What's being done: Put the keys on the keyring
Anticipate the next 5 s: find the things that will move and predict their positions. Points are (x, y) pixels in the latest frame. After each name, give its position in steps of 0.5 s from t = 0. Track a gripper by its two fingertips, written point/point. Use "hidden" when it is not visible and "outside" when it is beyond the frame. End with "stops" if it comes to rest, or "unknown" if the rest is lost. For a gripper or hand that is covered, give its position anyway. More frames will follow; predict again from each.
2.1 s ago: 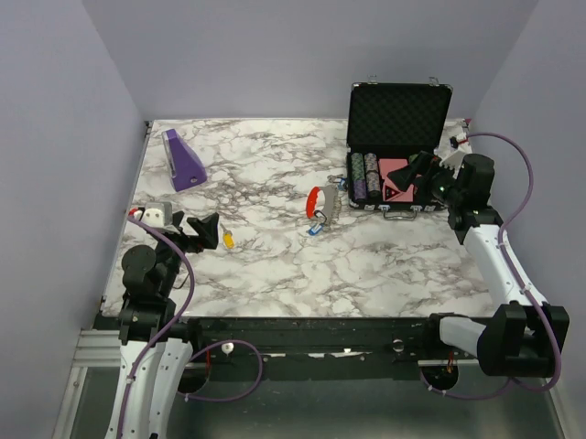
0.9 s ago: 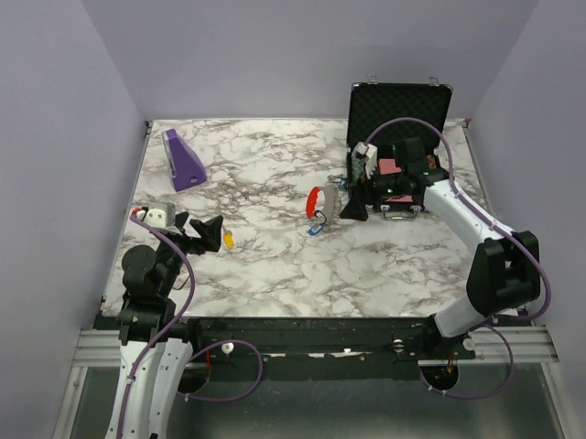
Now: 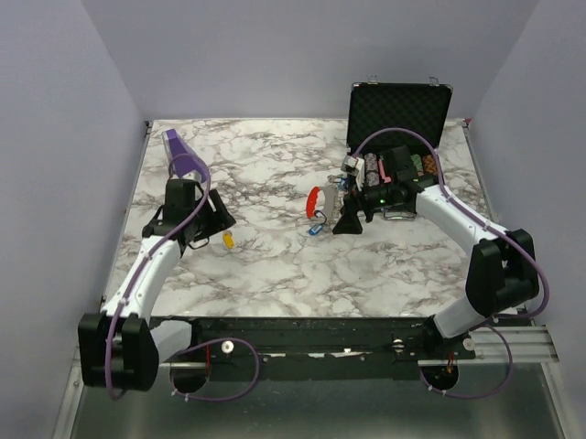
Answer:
robot's left gripper: (216, 228)/(235, 219) (220, 233)/(232, 224) (223, 231)/(232, 226) (225, 233)/(232, 228) (226, 229)/(232, 225) (202, 213)/(223, 202) (163, 222)/(196, 216) stops
robot's right gripper: (333, 230)/(341, 213) (335, 230)/(342, 210) (336, 230)/(343, 210) (337, 230)/(344, 209) (337, 230)/(344, 209) (302, 252)/(306, 232) (240, 232)/(248, 223) (231, 238)/(238, 232) (228, 236)/(233, 232) stops

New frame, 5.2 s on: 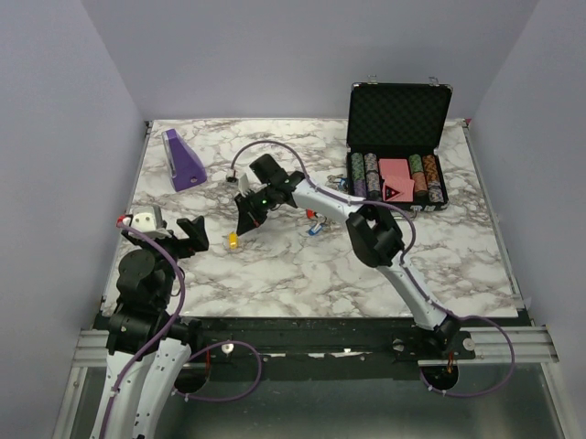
key with yellow tag: (233, 240) (264, 249) (299, 261) (313, 263) (314, 261) (315, 262) (315, 262) (315, 263) (315, 264) stops
robot's left gripper: (168, 220)/(201, 216) (219, 220)/(244, 232) (251, 244)/(263, 260) (282, 254)/(291, 270) (299, 256)/(304, 264) (307, 256)/(310, 262) (311, 258)/(313, 262) (314, 257)/(315, 259) (315, 259)/(315, 259) stops
robot's right gripper: (238, 234)/(238, 234) (274, 245)/(274, 245) (306, 267)/(306, 267) (317, 253)/(317, 253) (317, 253)/(317, 253) (317, 255)/(317, 255) (317, 255)/(317, 255) (317, 255)/(317, 255) (317, 256)/(317, 256) (319, 261)/(315, 253) (320, 265)/(314, 253)

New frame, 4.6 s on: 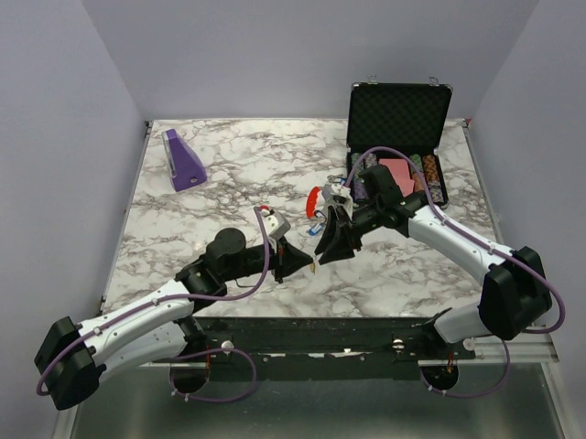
robot's left gripper: (313, 259)/(313, 259) (315, 263)/(315, 263) (311, 265)/(311, 265) (314, 265)/(314, 265) (314, 265)/(314, 265) (291, 252)/(304, 269) (266, 253)/(281, 268) (278, 259)/(292, 274) (283, 257)/(294, 273) (283, 257)/(293, 271) (294, 264)/(298, 270)
robot's right gripper: (319, 261)/(315, 252) (319, 265)/(314, 254) (317, 267)/(314, 260) (315, 265)/(313, 261) (314, 264)/(314, 264) (314, 266)/(314, 266) (313, 265)/(313, 265) (310, 262)/(310, 262) stops

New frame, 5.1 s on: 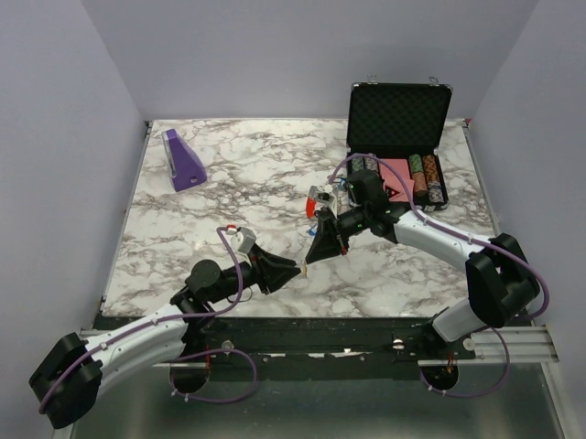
key with yellow tag: (305, 269) (305, 269) (308, 269) (307, 270) (307, 273) (308, 276) (309, 278) (309, 280) (308, 278) (304, 273) (304, 267)
robot's left gripper: (297, 263)/(300, 269) (301, 263)/(304, 268) (306, 264)/(306, 264) (306, 261)/(306, 261) (307, 268)/(307, 268) (309, 271)/(309, 271) (309, 271)/(309, 271) (309, 272)/(309, 272) (286, 249)/(300, 270) (284, 249)/(296, 263) (297, 259)/(303, 265)
robot's right gripper: (306, 260)/(306, 260) (306, 260)/(306, 260) (306, 260)/(306, 260) (308, 264)/(306, 259) (313, 269)/(308, 259) (312, 268)/(310, 263) (311, 271)/(309, 267) (309, 270)/(309, 270) (309, 271)/(309, 271) (306, 264)/(306, 264) (305, 258)/(305, 258)

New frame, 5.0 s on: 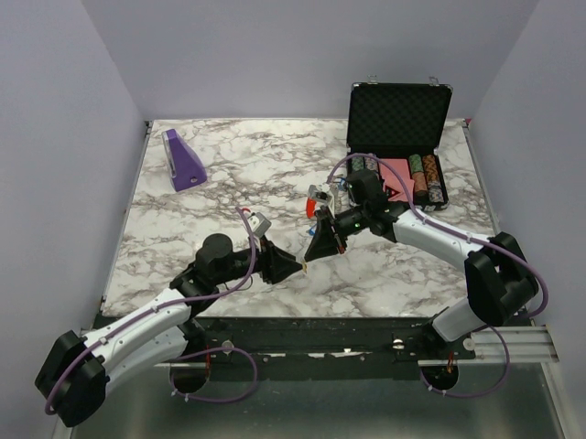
key with yellow tag: (304, 267) (304, 268) (306, 269) (308, 271) (309, 273) (307, 269) (356, 251) (386, 263) (377, 258) (373, 257) (369, 259)
robot's left gripper: (296, 258)/(303, 265) (302, 263)/(304, 266) (303, 261)/(305, 263) (306, 264)/(306, 264) (308, 266)/(308, 266) (291, 250)/(302, 262) (245, 235)/(267, 254) (239, 240)/(263, 260) stops
robot's right gripper: (305, 258)/(305, 258) (304, 258)/(304, 258) (304, 259)/(304, 259) (305, 259)/(305, 259) (306, 262)/(306, 262) (311, 256)/(311, 256) (381, 244)/(381, 244) (388, 255)/(388, 255) (374, 248)/(374, 248) (370, 246)/(370, 246) (366, 249)/(366, 249)

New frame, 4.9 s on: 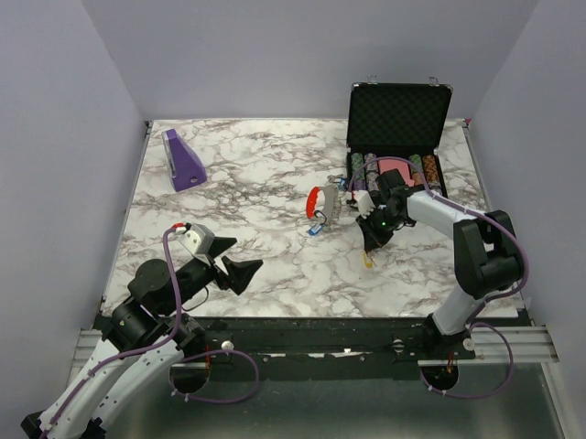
robot's left gripper: (238, 240)/(262, 259) (238, 240)/(262, 259) (238, 240)/(262, 259) (237, 239)/(261, 259) (235, 236)/(261, 253) (227, 231)/(255, 246) stops
robot's right gripper: (367, 249)/(367, 249) (366, 250)/(367, 249) (363, 246)/(367, 242) (349, 222)/(353, 217) (328, 207)/(336, 199) (325, 209)/(333, 204) (321, 210)/(330, 205) (303, 210)/(316, 204) (335, 206)/(340, 200) (337, 209)/(341, 205) (334, 213)/(339, 208)

